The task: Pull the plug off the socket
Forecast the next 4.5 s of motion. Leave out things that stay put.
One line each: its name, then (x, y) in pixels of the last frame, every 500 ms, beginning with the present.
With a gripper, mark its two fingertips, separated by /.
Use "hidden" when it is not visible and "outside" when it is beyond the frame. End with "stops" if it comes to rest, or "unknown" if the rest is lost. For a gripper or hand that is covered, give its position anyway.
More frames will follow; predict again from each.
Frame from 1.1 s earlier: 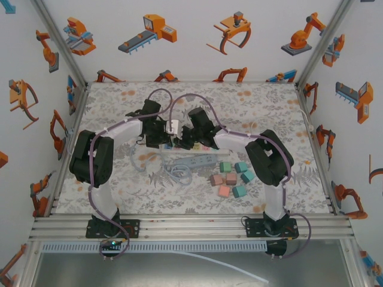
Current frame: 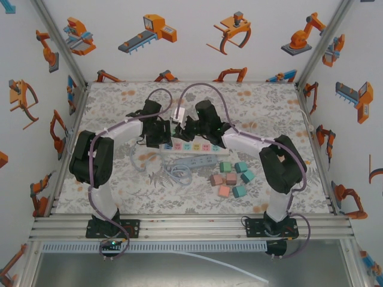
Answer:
green cube plug: (175, 130) (185, 124) (198, 144) (208, 166) (208, 172) stops
robot's left gripper: (161, 139)/(172, 137) (164, 126)/(175, 126) (177, 125)/(184, 137) (185, 150)/(179, 174) (186, 157)/(178, 181) (186, 154)/(180, 177) (185, 150)/(182, 173) (173, 136)/(180, 157) (102, 135)/(124, 131) (93, 150)/(113, 142)
robot's right gripper: (169, 131)/(171, 125) (183, 118)/(187, 113) (215, 129)/(220, 128) (207, 153)/(212, 153) (209, 161)/(214, 162) (208, 160)/(214, 162) (212, 154)/(220, 155) (237, 126)/(251, 125) (274, 135)/(291, 140) (263, 133)/(283, 137)

